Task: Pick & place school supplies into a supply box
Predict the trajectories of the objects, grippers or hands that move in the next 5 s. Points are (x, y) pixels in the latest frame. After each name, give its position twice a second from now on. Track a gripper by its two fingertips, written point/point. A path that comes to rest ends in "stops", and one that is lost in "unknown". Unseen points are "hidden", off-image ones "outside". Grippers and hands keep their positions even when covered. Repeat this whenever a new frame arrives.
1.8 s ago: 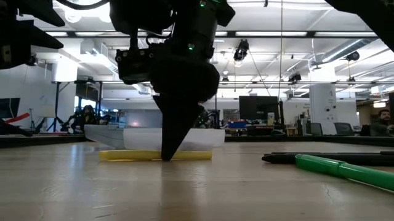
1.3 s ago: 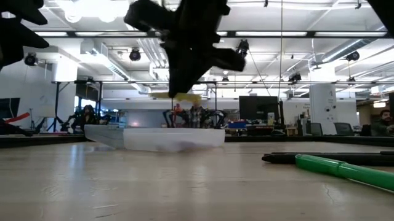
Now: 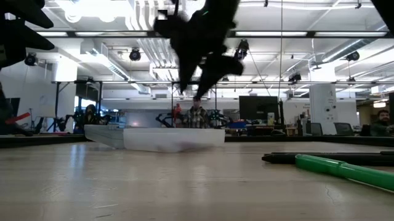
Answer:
black pen: (323, 155) (323, 155) (320, 153) (305, 141) (290, 130) (244, 123) (177, 120) hidden hidden hidden hidden
robot's left gripper: (49, 39)/(49, 21) (49, 39)/(49, 21) (50, 41)/(51, 23) (59, 46)/(61, 28) (61, 47)/(64, 30) (61, 47)/(64, 30) (62, 41)/(65, 23) (62, 39)/(65, 20) (63, 39)/(64, 20) (57, 39)/(58, 21) (56, 40)/(57, 21)
robot's right gripper: (183, 96)/(197, 101) (352, 103)/(340, 105) (358, 143)/(350, 143) (352, 165)/(346, 163) (333, 163)/(332, 163) (231, 87)/(231, 87) (194, 117)/(193, 117) (192, 112)/(189, 106) (293, 91)/(281, 95) (349, 145)/(334, 142) (328, 127)/(321, 130)

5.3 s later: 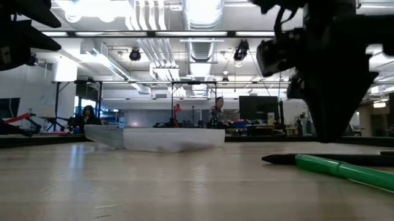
black pen: (344, 158) (345, 158) (346, 158) (346, 158) (342, 157) (302, 142) (199, 93) hidden hidden hidden hidden
black pen: (331, 160) (331, 160) (331, 161) (331, 161) (331, 161) (331, 161) (331, 161) (331, 161) (331, 161) (331, 161) (320, 159)
robot's right gripper: (338, 144)/(331, 145) (346, 161)/(340, 160) (336, 150)/(330, 150) (346, 158)/(341, 158) (351, 171)/(348, 170) (272, 140)/(272, 140) (191, 91)/(192, 92) (168, 102)/(179, 112) (263, 111)/(268, 112) (363, 139)/(349, 136) (344, 176)/(335, 169)

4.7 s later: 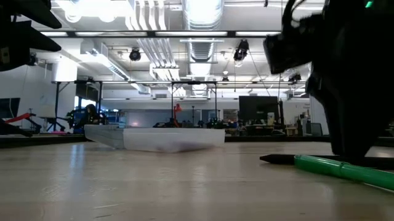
black pen: (331, 161) (313, 157) (276, 140) (188, 87) hidden hidden hidden hidden hidden hidden hidden
green marker: (348, 171) (348, 171) (348, 171) (348, 171) (348, 171) (348, 171) (348, 171) (336, 167) (288, 152) hidden hidden
robot's left gripper: (56, 41)/(57, 22) (57, 38)/(58, 19) (57, 38)/(58, 19) (57, 38)/(58, 19) (56, 42)/(57, 23) (56, 47)/(57, 29) (55, 52)/(57, 34) (55, 51)/(57, 34) (55, 51)/(57, 34) (58, 46)/(60, 27) (101, 60)/(107, 49)
robot's right gripper: (349, 163)/(339, 157) (346, 182)/(342, 178) (252, 128)/(253, 129) (181, 94)/(182, 96) (165, 102)/(175, 112) (256, 86)/(272, 92) (328, 144)/(363, 147) (340, 200)/(364, 191) (230, 115)/(232, 116) (169, 98)/(173, 101) (189, 111)/(199, 114)

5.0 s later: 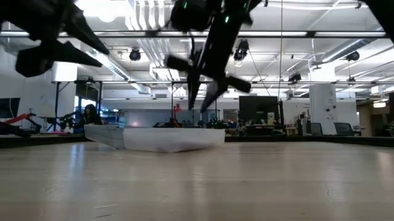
robot's left gripper: (101, 60)/(107, 49) (94, 98)/(102, 95) (98, 117)/(98, 117) (108, 139)/(108, 139) (123, 129)/(123, 129) (139, 105)/(139, 105) (163, 82)/(163, 81) (167, 91)/(167, 91) (136, 97)/(136, 97) (144, 106)/(144, 106) (146, 112)/(146, 112)
robot's right gripper: (189, 111)/(199, 114) (207, 91)/(213, 92) (238, 127)/(240, 127) (235, 139)/(235, 139) (227, 141)/(227, 141) (229, 150)/(229, 150) (195, 135)/(195, 135) (205, 128)/(205, 128) (176, 116)/(176, 116) (172, 83)/(172, 83) (170, 117)/(170, 117)

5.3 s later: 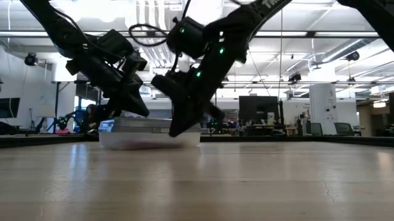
robot's left gripper: (146, 112)/(146, 112) (147, 111)/(147, 111) (165, 44)/(165, 44) (160, 40)/(160, 40) outside (106, 5)/(106, 5) (102, 39)/(102, 39) (105, 62)/(105, 62) (107, 77)/(107, 77) (106, 85)/(106, 85) (106, 86)/(106, 86)
robot's right gripper: (171, 135)/(171, 135) (174, 129)/(175, 129) (221, 33)/(221, 33) (321, 53)/(321, 53) (273, 36)/(273, 36) (304, 18)/(304, 18) (305, 36)/(305, 36) (301, 44)/(301, 44) stops

